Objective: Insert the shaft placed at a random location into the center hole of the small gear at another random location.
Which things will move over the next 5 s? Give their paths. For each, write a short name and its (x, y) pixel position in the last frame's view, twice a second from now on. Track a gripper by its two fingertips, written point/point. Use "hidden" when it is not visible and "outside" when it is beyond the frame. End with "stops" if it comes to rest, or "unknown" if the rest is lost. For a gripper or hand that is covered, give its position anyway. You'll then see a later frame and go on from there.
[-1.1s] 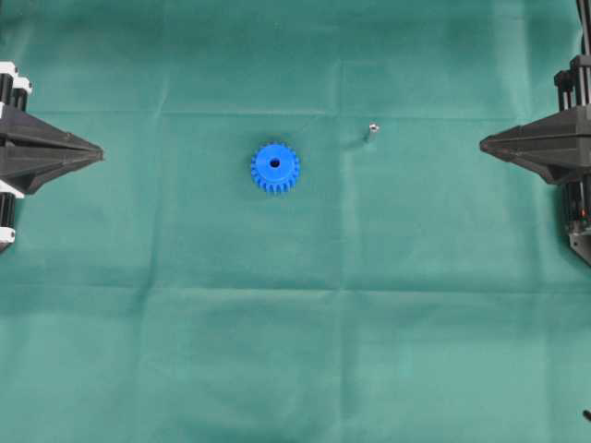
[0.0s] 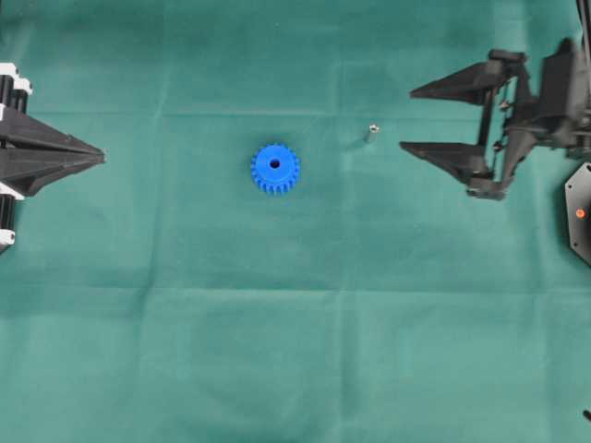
small metal shaft: (371, 133) (371, 133) (371, 133) (372, 131) (373, 128) (376, 113) (360, 120) (318, 133) (283, 143) (274, 149) (274, 153)
robot's left gripper: (73, 136)/(73, 142) (74, 137)/(74, 144) (77, 139)/(76, 145) (80, 141)/(79, 147) stops
robot's right gripper: (396, 146)/(407, 87) (365, 146)/(378, 95) (361, 143)/(376, 97) (366, 125)/(369, 117) (365, 122)/(367, 115) (370, 107)/(372, 99) (359, 116)/(361, 108) (303, 127)/(304, 119) (267, 139)/(268, 131) (262, 142)/(263, 134) (263, 149)/(264, 141)

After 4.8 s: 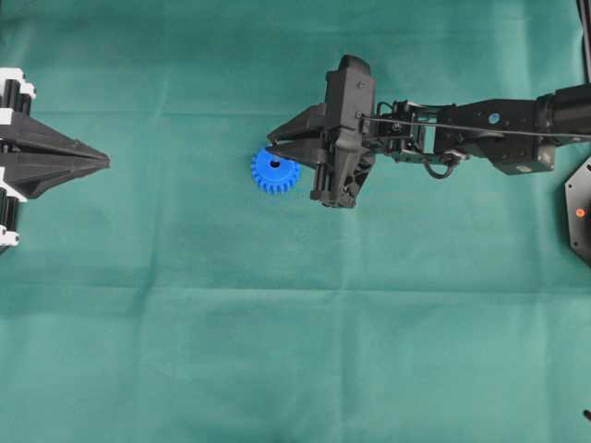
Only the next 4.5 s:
small metal shaft: (274, 151) (274, 154) (272, 150) (273, 152) (274, 156) (274, 160) stops
robot's right gripper: (263, 146)/(264, 138) (262, 150)/(263, 141) (261, 146)/(262, 137) (260, 147)/(261, 138) (261, 153)/(263, 145) (263, 158)/(264, 150) (261, 162)/(262, 154) (263, 163)/(264, 155) (263, 180)/(270, 137) (264, 160)/(271, 110)

